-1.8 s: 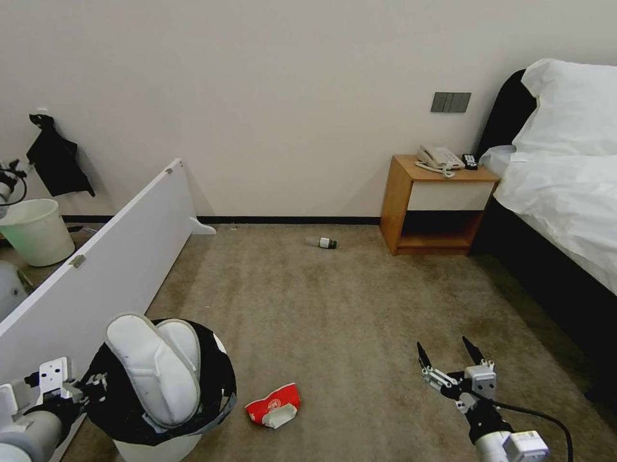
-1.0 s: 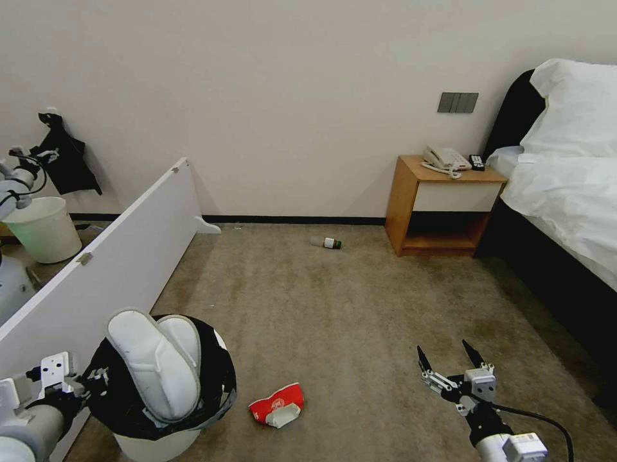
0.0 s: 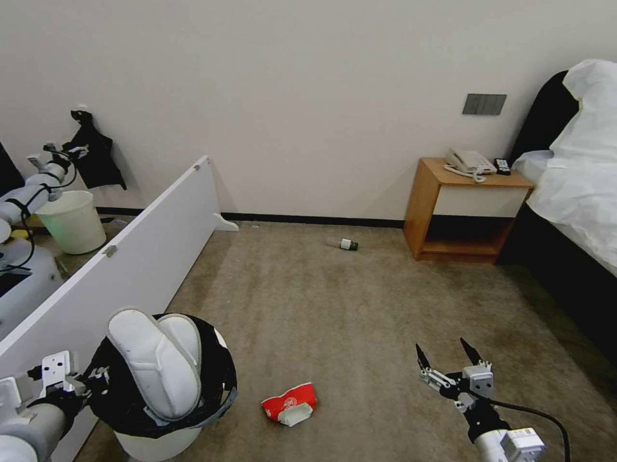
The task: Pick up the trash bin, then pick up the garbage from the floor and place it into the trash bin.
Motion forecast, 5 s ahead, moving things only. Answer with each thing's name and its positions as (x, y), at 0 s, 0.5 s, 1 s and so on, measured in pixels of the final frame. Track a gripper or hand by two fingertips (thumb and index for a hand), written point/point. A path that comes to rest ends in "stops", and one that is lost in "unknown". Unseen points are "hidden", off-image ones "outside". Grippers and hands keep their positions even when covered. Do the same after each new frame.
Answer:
red and white paper bag: (290, 404) (304, 404) (312, 404) (313, 405) (314, 407) (314, 409) (315, 413) stops
robot's right gripper: (463, 343)/(418, 349) (464, 341)/(419, 346) (462, 342)/(418, 347) (452, 352)/(410, 360) (447, 354)/(405, 362) (447, 351)/(405, 360) (448, 350)/(406, 358) (448, 348)/(406, 357) (444, 330)/(405, 341) (409, 322)/(387, 350) (354, 368)/(354, 410)

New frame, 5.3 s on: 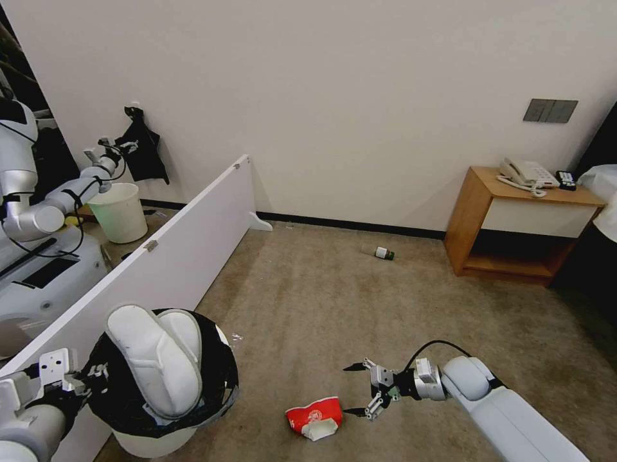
red and white paper bag: (314, 418) (314, 418) (314, 418) (314, 418) (314, 418) (318, 419) (323, 418) (322, 420) (320, 424) (335, 415) (383, 346)
robot's right gripper: (347, 371)/(347, 411) (340, 384)/(338, 423) (318, 382)/(313, 417) (314, 395)/(308, 430) (314, 411)/(308, 447) (321, 425)/outside (330, 425)/outside (330, 427)/(326, 454) (328, 437)/(327, 443) (336, 433)/(336, 433) (386, 369)/(386, 369)

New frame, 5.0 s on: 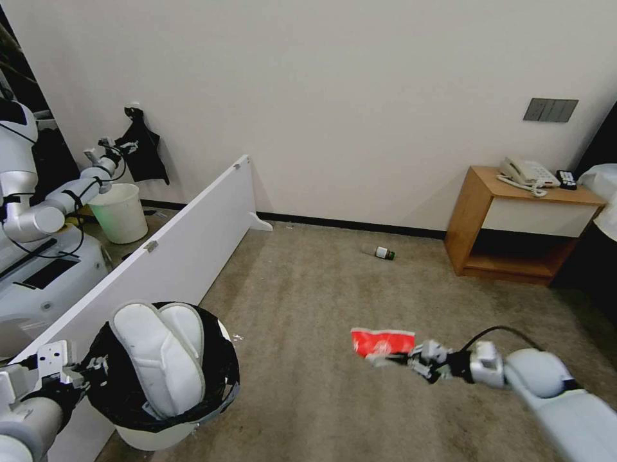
white trash bin with black liner: (162, 374) (170, 381) (176, 381) (181, 380) (193, 374) (197, 371) stops
red and white paper bag: (383, 346) (399, 266) (405, 214) (365, 183) (289, 183) (213, 229) (181, 285) (189, 322) (198, 337) (201, 344) (201, 356)
pair of white slippers: (163, 357) (173, 363) (180, 364) (186, 364) (196, 359) (200, 357) stops
robot's left gripper: (104, 354)/(106, 354) (114, 351)/(117, 351) (127, 350)/(129, 349) (127, 353)/(129, 353) (146, 346)/(148, 345) (144, 343)/(146, 343) stops
robot's right gripper: (386, 369)/(386, 369) (406, 286)/(406, 286) (420, 231)/(420, 231) (375, 199)/(375, 200) (296, 196)/(296, 196) (223, 238)/(223, 238) (195, 307)/(195, 307) (205, 344)/(205, 344) (219, 350)/(219, 350) (213, 349)/(213, 350) (204, 368)/(204, 368)

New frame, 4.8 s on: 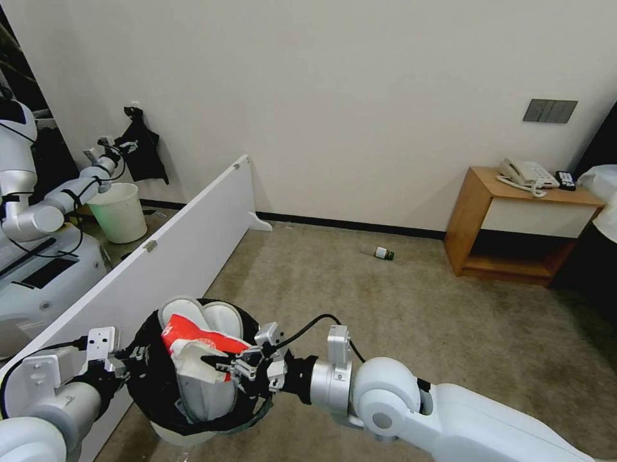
white trash bin with black liner: (199, 372) (200, 371) (203, 372) (205, 372) (205, 371) (204, 371) (203, 371) (202, 373) (197, 374) (199, 383) (207, 386)
red and white paper bag: (202, 348) (199, 367) (206, 371) (204, 374) (200, 379) (199, 379) (197, 395) (197, 397) (191, 395) (194, 402) (202, 407)
pair of white slippers: (203, 358) (204, 358) (210, 360) (212, 361) (212, 361) (211, 360) (210, 360) (206, 361) (200, 361) (202, 369) (211, 372)
black plastic bag: hidden (40, 101) (82, 125) (124, 138) (138, 151) stops
human hand: outside (44, 60)/(51, 62) (106, 88)/(111, 88) (122, 99)/(126, 99) (127, 109)/(127, 114) (128, 114)/(126, 118) (124, 119)/(119, 128) (121, 118)/(116, 124) (121, 116)/(114, 121) (116, 119)/(109, 124) (117, 122)/(112, 128)
robot's left gripper: (148, 341)/(150, 341) (149, 341)/(151, 341) (153, 342)/(155, 342) (154, 342)/(156, 342) (154, 341)/(157, 341) (153, 341)/(155, 340) (152, 342)/(154, 342) (149, 345)/(151, 345) (143, 346)/(145, 346) (145, 354)/(148, 354) (161, 355)/(163, 355)
robot's right gripper: (210, 358)/(210, 358) (203, 377)/(203, 378) (208, 385)/(208, 386) (205, 390)/(205, 391) (203, 389)/(193, 397) (216, 373)/(186, 398) (221, 360)/(185, 393) (251, 298)/(215, 321) (404, 243)/(368, 246) (522, 328)/(469, 334) (524, 351)/(466, 356)

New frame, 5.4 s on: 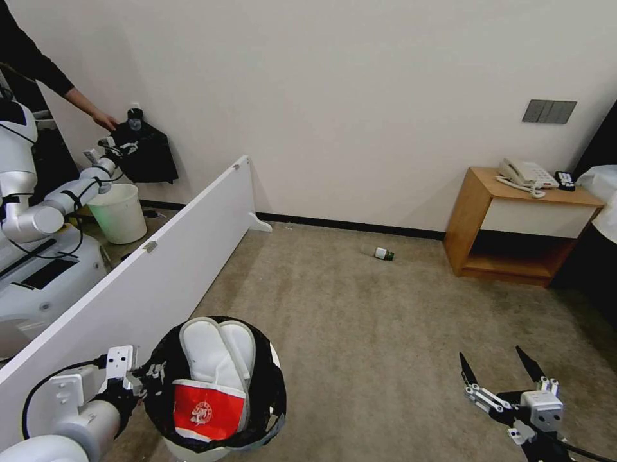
black plastic bag: (144, 152) (140, 151) (139, 152) (136, 153) (131, 154) (126, 155) (123, 156) (121, 157) (120, 158) (118, 158) (115, 160)
human hand: (118, 124)/(114, 131) (116, 122)/(111, 130) (78, 130)/(74, 138) (56, 135)/(51, 143) outside outside outside outside outside outside outside
robot's right gripper: (519, 353)/(463, 359) (513, 355)/(457, 360) (513, 355)/(458, 360) (512, 355)/(457, 360) (510, 357)/(455, 362) (510, 357)/(455, 361) (508, 359)/(453, 363) stops

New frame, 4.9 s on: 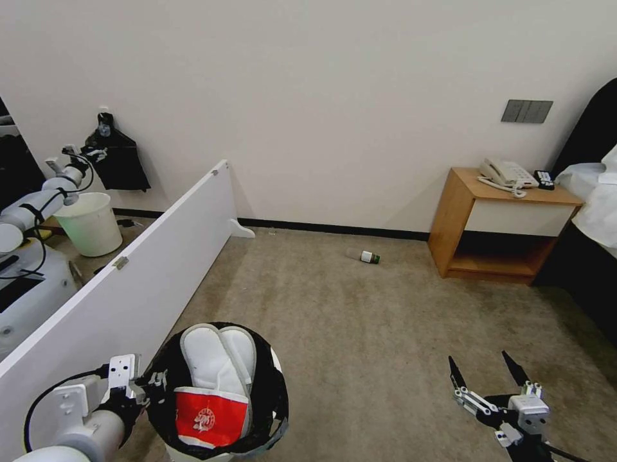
black plastic bag: (116, 160) (114, 161) (112, 162) (110, 164) (106, 166) (102, 168) (96, 172) (91, 175) (83, 180) (73, 186) (65, 191)

